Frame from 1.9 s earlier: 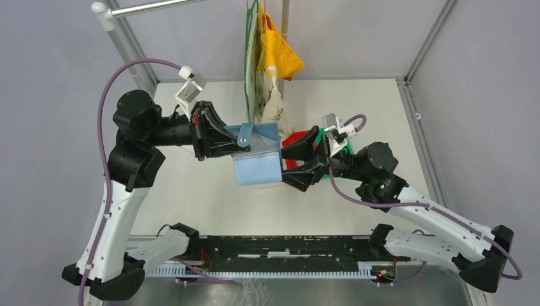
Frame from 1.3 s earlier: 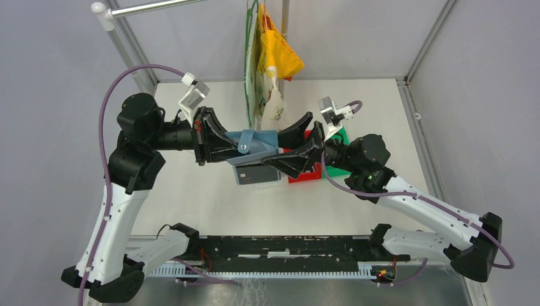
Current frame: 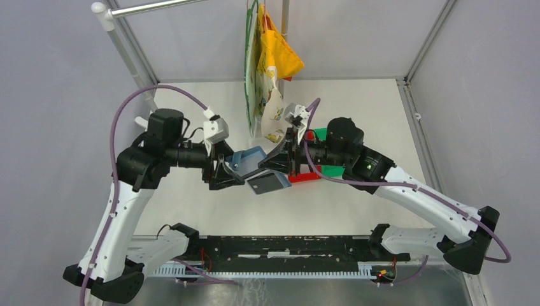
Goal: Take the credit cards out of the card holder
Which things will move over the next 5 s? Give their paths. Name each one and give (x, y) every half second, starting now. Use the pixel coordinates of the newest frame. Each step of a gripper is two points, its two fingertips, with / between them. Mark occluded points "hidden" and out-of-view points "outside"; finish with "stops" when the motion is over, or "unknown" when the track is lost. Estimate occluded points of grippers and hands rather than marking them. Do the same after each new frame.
blue card holder: (260, 170) (261, 181) (262, 183) (262, 184) (260, 184) (244, 155) (242, 150) (239, 147) (237, 148) stops
black credit card: (267, 183) (268, 193) (268, 195) (268, 196) (266, 196) (255, 166) (253, 161) (252, 157) (250, 159) (252, 163) (252, 164)
robot's left gripper: (242, 160)/(245, 180) (235, 173)/(238, 187) (247, 178)/(248, 183) (250, 182)/(250, 183) (252, 181)/(252, 181) (240, 153)/(240, 153) (238, 148)/(238, 148) stops
robot's right gripper: (259, 163)/(259, 163) (257, 175)/(257, 175) (256, 178)/(256, 178) (257, 178)/(257, 178) (256, 178)/(256, 175) (270, 162)/(274, 145) (257, 168)/(258, 160) (248, 165)/(249, 160) (240, 161)/(239, 158) (240, 161)/(240, 161) (246, 165)/(246, 165)

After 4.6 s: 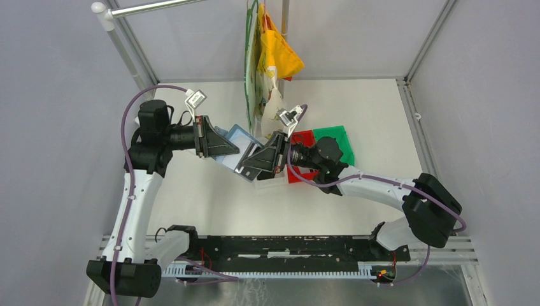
blue card holder: (240, 152) (238, 151) (239, 151) (237, 148) (238, 149) (239, 150) (239, 150) (239, 150) (239, 151) (241, 159) (244, 173)
white card with black stripe: (249, 160) (250, 161) (250, 160) (255, 156) (291, 156) (303, 160) stops
black credit card: (252, 164) (251, 164) (251, 164) (249, 160) (250, 160) (251, 161) (251, 161) (251, 161) (251, 162) (252, 170) (253, 185)
robot's left gripper: (239, 149)/(239, 149) (238, 149)/(238, 149) (238, 149)/(238, 149) (237, 146)/(237, 146) (237, 147)/(237, 147) (236, 147)/(236, 148) (236, 148)/(236, 148) (236, 148)/(236, 148) (236, 149)/(236, 149) (236, 150)/(236, 150) (241, 173)/(241, 173)
robot's right gripper: (242, 163)/(242, 163) (246, 165)/(246, 165) (243, 163)/(243, 162) (258, 163)/(258, 163) (295, 160)/(295, 160) (311, 168)/(311, 168) (307, 165)/(307, 165) (307, 162)/(308, 161) (308, 156)/(312, 155) (276, 149)/(288, 129) (250, 174)/(250, 150)

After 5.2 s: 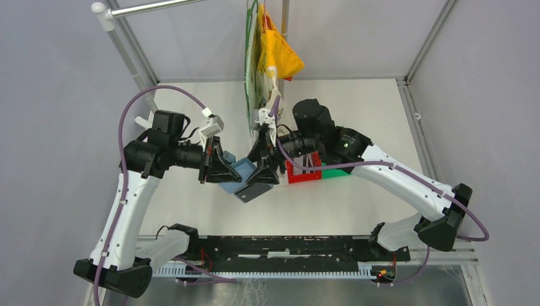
blue card holder: (246, 178) (245, 174) (245, 168) (246, 166) (248, 162) (245, 163) (246, 160) (250, 157) (254, 154) (256, 155) (255, 160)
black credit card: (254, 191) (252, 187) (251, 182) (248, 180) (246, 177) (242, 178) (241, 174) (242, 168) stops
robot's left gripper: (242, 177)/(242, 178) (242, 179)/(242, 180) (243, 165)/(243, 186) (245, 167)/(245, 177) (246, 169)/(246, 171) (245, 170)/(245, 173) (243, 167)/(244, 178) (244, 163)/(245, 171) (246, 157)/(247, 163) (248, 157)/(248, 159) (246, 163)/(247, 165)
robot's right gripper: (247, 182)/(246, 162) (246, 176)/(246, 176) (251, 164)/(251, 164) (256, 157)/(256, 157) (255, 161)/(255, 151) (248, 159)/(250, 147) (247, 157)/(247, 157) (259, 152)/(259, 151) (265, 150)/(265, 150) (263, 153)/(263, 148) (255, 154)/(259, 145)

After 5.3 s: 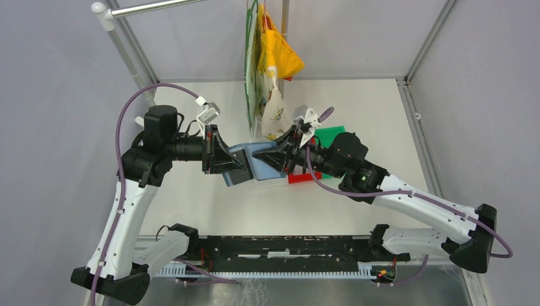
black credit card: (238, 167) (247, 168) (246, 160) (247, 157) (245, 156) (242, 160) stops
robot's right gripper: (253, 153)/(254, 149) (264, 154)/(264, 153) (267, 148)/(267, 148) (269, 152)/(269, 147) (282, 128)/(293, 115) (259, 159)/(265, 148) (253, 173)/(255, 167) stops

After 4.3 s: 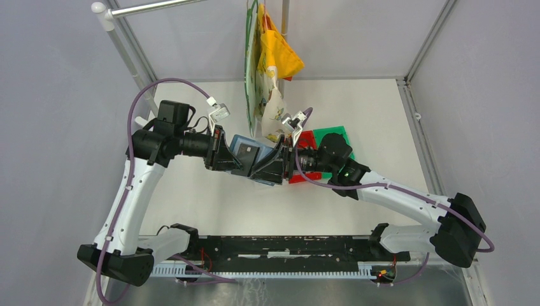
robot's right gripper: (251, 174)/(253, 167) (251, 174)/(253, 167) (248, 168)/(249, 166) (248, 170)/(248, 170) (253, 172)/(253, 172) (253, 172)/(253, 170) (251, 171)/(252, 166) (249, 162)/(251, 158) (252, 158)/(252, 158) (260, 161)/(260, 161) (254, 164)/(256, 158)

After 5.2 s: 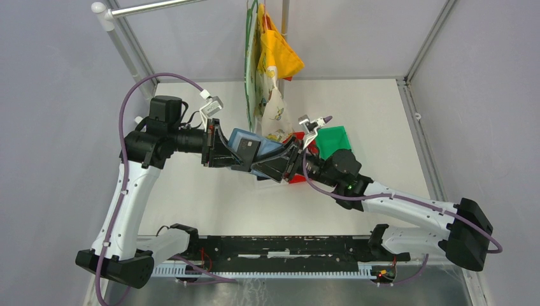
black credit card: (245, 155) (244, 154) (245, 158) (245, 162) (248, 163) (251, 164) (253, 163) (271, 159) (296, 149) (276, 169) hidden
robot's right gripper: (252, 164)/(254, 158) (250, 159)/(251, 159) (253, 163)/(253, 163) (253, 167)/(253, 167) (256, 167)/(256, 167) (255, 171)/(256, 165) (256, 166)/(256, 166) (280, 158)/(280, 158) (302, 157)/(302, 157) (274, 167)/(274, 167) (267, 168)/(267, 168)

